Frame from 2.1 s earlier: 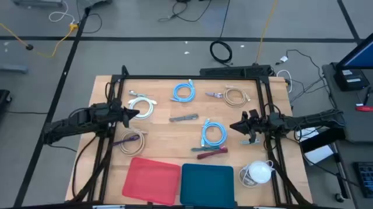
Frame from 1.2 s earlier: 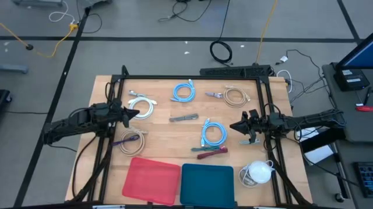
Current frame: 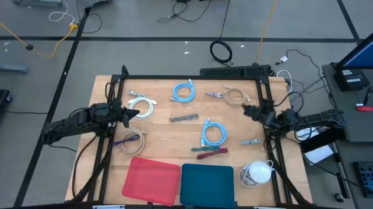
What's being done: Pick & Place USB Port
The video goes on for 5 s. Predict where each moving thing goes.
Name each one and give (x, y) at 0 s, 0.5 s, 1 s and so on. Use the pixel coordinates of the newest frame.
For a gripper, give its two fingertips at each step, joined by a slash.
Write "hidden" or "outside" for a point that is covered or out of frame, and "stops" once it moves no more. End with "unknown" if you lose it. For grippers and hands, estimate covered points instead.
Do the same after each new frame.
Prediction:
robot's left gripper: (140, 111)/(140, 112) (139, 104)/(139, 104) (121, 78)/(120, 79) (138, 76)/(138, 76) (131, 85)/(132, 85) (133, 80)/(134, 81) (137, 85)/(137, 85) (139, 88)/(140, 89) (142, 88)/(143, 89) stops
robot's right gripper: (241, 104)/(241, 104) (260, 89)/(260, 89) (277, 76)/(277, 76) (277, 69)/(277, 69) (238, 80)/(238, 80) (223, 91)/(225, 88) (214, 104)/(215, 98) (214, 96)/(216, 90) (216, 101)/(218, 96) (222, 97)/(222, 97) (217, 114)/(217, 114)

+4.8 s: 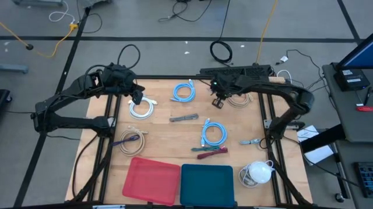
white coiled cable: (142, 108) (142, 108) (142, 108) (142, 108) (142, 108) (142, 108) (142, 108) (142, 108) (147, 109) (151, 123) (159, 164)
robot's left gripper: (144, 88)/(145, 88) (145, 87)/(146, 88) (153, 93)/(153, 94) (158, 98)/(158, 99) (141, 93)/(142, 94) (132, 93)/(133, 94) (143, 96)/(145, 103) (143, 97)/(145, 104) (146, 102)/(146, 103) (149, 112)/(150, 113) (157, 157)/(157, 158)
robot's right gripper: (218, 95)/(218, 95) (225, 150)/(225, 149) (222, 174)/(222, 174) (219, 172)/(219, 169) (203, 145)/(203, 140) (213, 113)/(215, 108) (208, 115)/(210, 110) (208, 114)/(210, 109) (208, 113)/(210, 109) (207, 111)/(210, 107) (207, 114)/(209, 109)

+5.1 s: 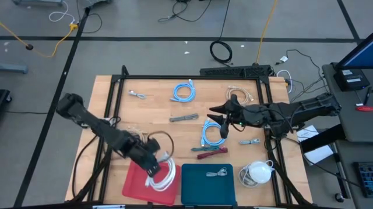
white coiled cable: (161, 174) (155, 183) stops
robot's left gripper: (157, 163)/(158, 164) (149, 174)/(150, 175) (148, 164)/(154, 170) (159, 99)/(165, 101) (173, 103)/(177, 106) (149, 96)/(153, 101) (129, 93)/(135, 93) (133, 94)/(138, 91) (133, 95)/(136, 92) (136, 95)/(137, 95) (144, 91)/(144, 91)
robot's right gripper: (207, 115)/(209, 110) (208, 121)/(210, 116) (208, 123)/(210, 117) (208, 122)/(210, 117) (223, 105)/(226, 100) (207, 116)/(209, 112) (204, 117)/(207, 113) (201, 122)/(202, 117) (202, 127)/(204, 122) stops

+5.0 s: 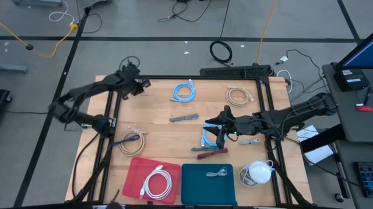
small gray bundled cable: (139, 92) (139, 92) (139, 92) (139, 92) (139, 92) (140, 91) (142, 91) (142, 91) (143, 93) (157, 80) (172, 110)
robot's left gripper: (144, 91)/(144, 91) (131, 92)/(131, 92) (141, 94)/(145, 89) (137, 96)/(142, 90) (131, 98)/(137, 92) (133, 97)/(139, 91) (138, 91)/(142, 84) (139, 93)/(143, 87) (142, 92)/(143, 92) (157, 80)/(157, 80) (170, 107)/(170, 107)
robot's right gripper: (203, 127)/(205, 122) (202, 127)/(203, 122) (203, 132)/(204, 127) (203, 133)/(205, 128) (203, 133)/(205, 128) (203, 132)/(205, 127) (202, 129)/(204, 124) (203, 132)/(204, 127) (203, 134)/(205, 129) (203, 133)/(204, 128) (190, 124)/(190, 120)

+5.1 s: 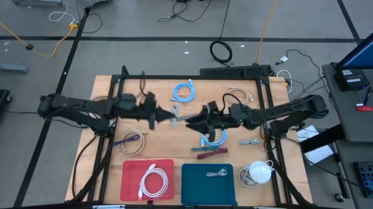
small gray bundled cable: (175, 116) (173, 124) (172, 132) (177, 133) (184, 132) (202, 153) (216, 171) (214, 181) (211, 185) stops
robot's left gripper: (175, 114)/(175, 114) (182, 123)/(182, 123) (170, 132)/(170, 132) (183, 131)/(183, 131) (184, 133)/(184, 134) (166, 111)/(163, 114) (161, 110)/(161, 113) (165, 115)/(166, 117) (164, 111)/(165, 112) (126, 130)/(131, 133) (122, 134)/(126, 140)
robot's right gripper: (186, 126)/(185, 122) (181, 143)/(180, 140) (184, 151)/(182, 146) (182, 144)/(180, 139) (182, 143)/(181, 143) (199, 165)/(199, 164) (226, 178)/(226, 178) (223, 187)/(223, 183) (209, 181)/(209, 174) (204, 153)/(201, 147) (204, 149)/(202, 143)

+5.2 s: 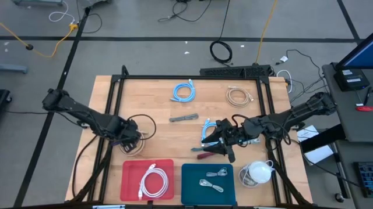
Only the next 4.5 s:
robot's left gripper: (122, 135)/(126, 140) (156, 119)/(161, 120) (174, 110)/(178, 110) (176, 92)/(180, 95) (173, 86)/(178, 88) (172, 90)/(178, 93) (172, 91)/(179, 93) (177, 99)/(184, 100) (183, 104)/(188, 110) (182, 97)/(186, 104)
robot's right gripper: (204, 150)/(202, 143) (202, 143)/(202, 136) (205, 123)/(208, 118) (204, 124)/(206, 119) (204, 130)/(207, 125) (202, 132)/(204, 127) (201, 134)/(203, 129) (201, 137)/(203, 131) (202, 139)/(203, 133) (202, 140)/(203, 134)

